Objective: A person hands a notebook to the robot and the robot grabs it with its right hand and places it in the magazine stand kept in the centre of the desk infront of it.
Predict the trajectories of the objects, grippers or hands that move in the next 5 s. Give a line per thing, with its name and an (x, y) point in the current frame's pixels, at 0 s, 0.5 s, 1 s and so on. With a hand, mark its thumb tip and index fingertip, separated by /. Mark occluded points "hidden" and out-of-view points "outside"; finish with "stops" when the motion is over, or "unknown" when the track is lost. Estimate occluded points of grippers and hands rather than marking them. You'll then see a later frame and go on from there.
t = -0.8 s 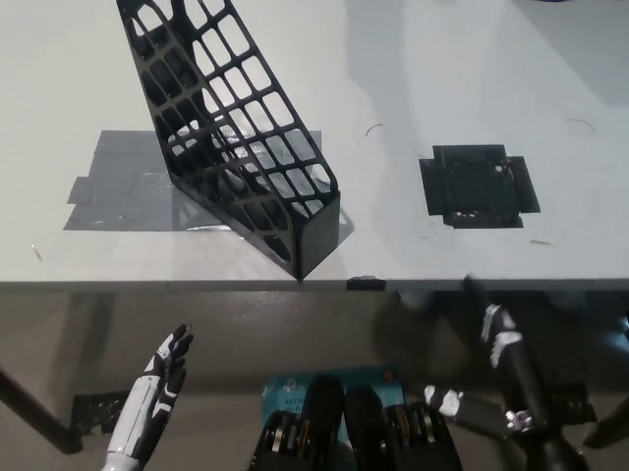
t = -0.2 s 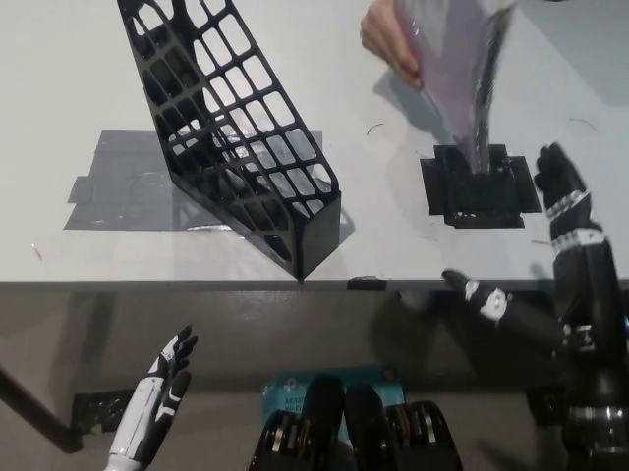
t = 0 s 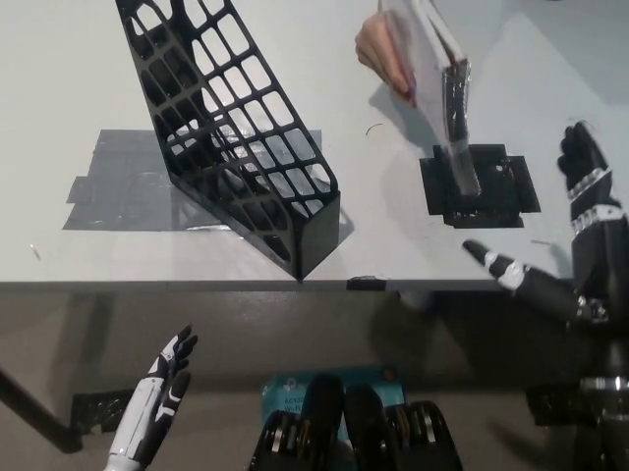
purple spiral notebook: (433, 74) (476, 80) (497, 80) (484, 76) (464, 88) (463, 89) (486, 42) (452, 7) (372, 10) (334, 16) (308, 26)
left robot hand: (187, 373)/(195, 337) (188, 374)/(196, 338) (189, 374)/(198, 338) (191, 371)/(199, 334) (191, 366)/(199, 328) (191, 363)/(200, 325) (191, 361)/(200, 323) (191, 359)/(200, 321) (191, 360)/(200, 322) (194, 360)/(201, 321) (196, 358)/(201, 318)
right robot hand: (465, 243)/(578, 124) (447, 185)/(561, 102) (441, 128)/(550, 57) (446, 97)/(544, 20) (433, 108)/(524, 42) (442, 101)/(521, 46) (506, 37)/(561, 18) (507, 0)/(555, 0) (402, 0)/(463, 0) (341, 0)/(411, 0) (309, 2)/(378, 0)
human hand: (421, 64)/(414, 103) (445, 76)/(436, 113) (453, 76)/(444, 113) (437, 66)/(430, 106) (411, 81)/(410, 125) (393, 37)/(386, 63) outside outside outside outside outside

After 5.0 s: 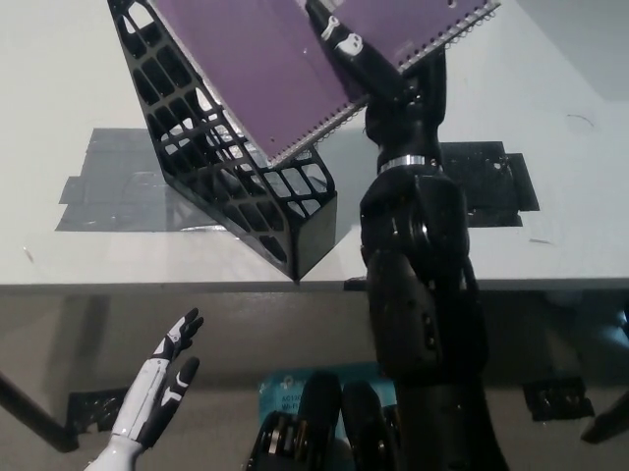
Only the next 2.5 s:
purple spiral notebook: (308, 26) (286, 55) (219, 133) stops
left robot hand: (196, 358)/(201, 318) (195, 357)/(201, 317) (196, 358)/(202, 318) (198, 358)/(204, 318) (200, 365)/(206, 324) (203, 372)/(209, 333)
right robot hand: (309, 2)/(378, 0) (263, 44)/(334, 5) (251, 70)/(314, 7) (300, 20)/(406, 2) (444, 71)/(554, 6) (493, 251)/(581, 145)

